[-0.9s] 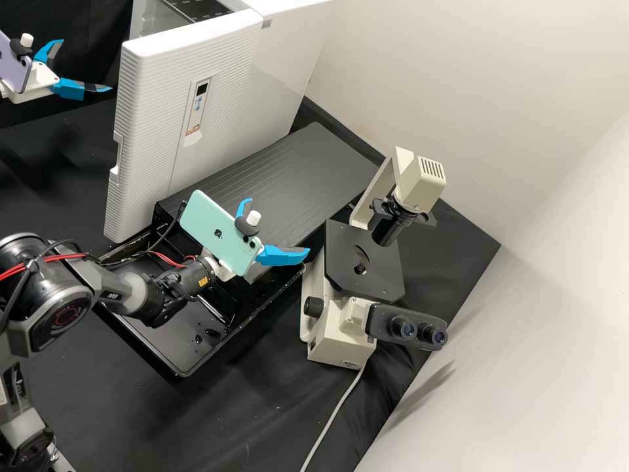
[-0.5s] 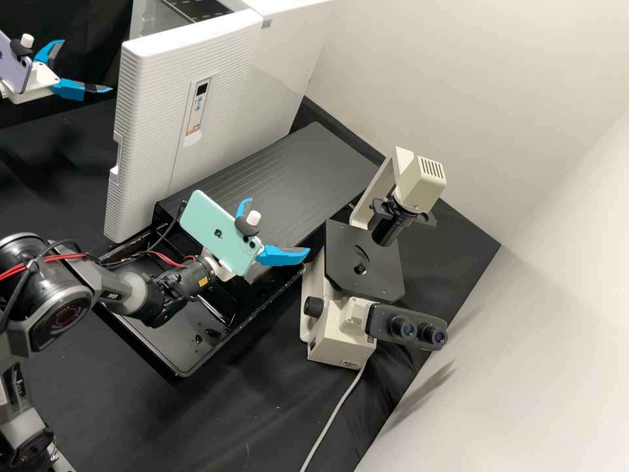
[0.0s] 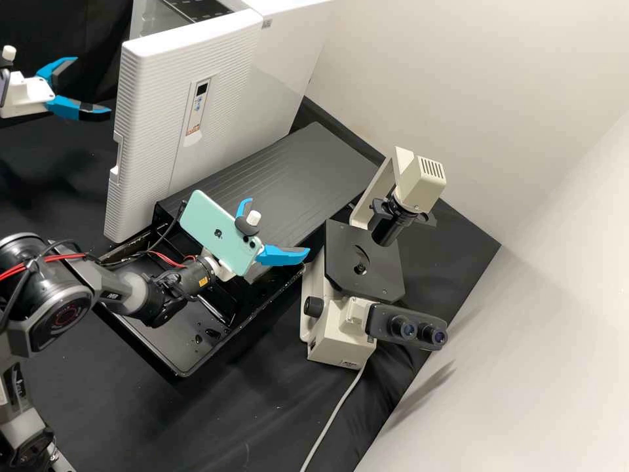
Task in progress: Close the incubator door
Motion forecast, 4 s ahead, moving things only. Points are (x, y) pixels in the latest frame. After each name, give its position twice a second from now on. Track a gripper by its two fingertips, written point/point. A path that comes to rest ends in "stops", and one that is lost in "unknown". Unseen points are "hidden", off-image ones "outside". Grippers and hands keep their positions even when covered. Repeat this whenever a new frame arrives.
white ribbed incubator door: (178, 120) (178, 120) (178, 120) (178, 120) (175, 118) (172, 115) (166, 111) (174, 71) (172, 72)
left gripper: (78, 58)/(111, 112) (102, 130)/(70, 204) (101, 196)/(44, 262) (146, 173)/(114, 217) (136, 174)/(115, 204) (125, 175)/(115, 191) (114, 174)/(114, 179) (42, 75)/(41, 80) (5, 65)/(65, 106)

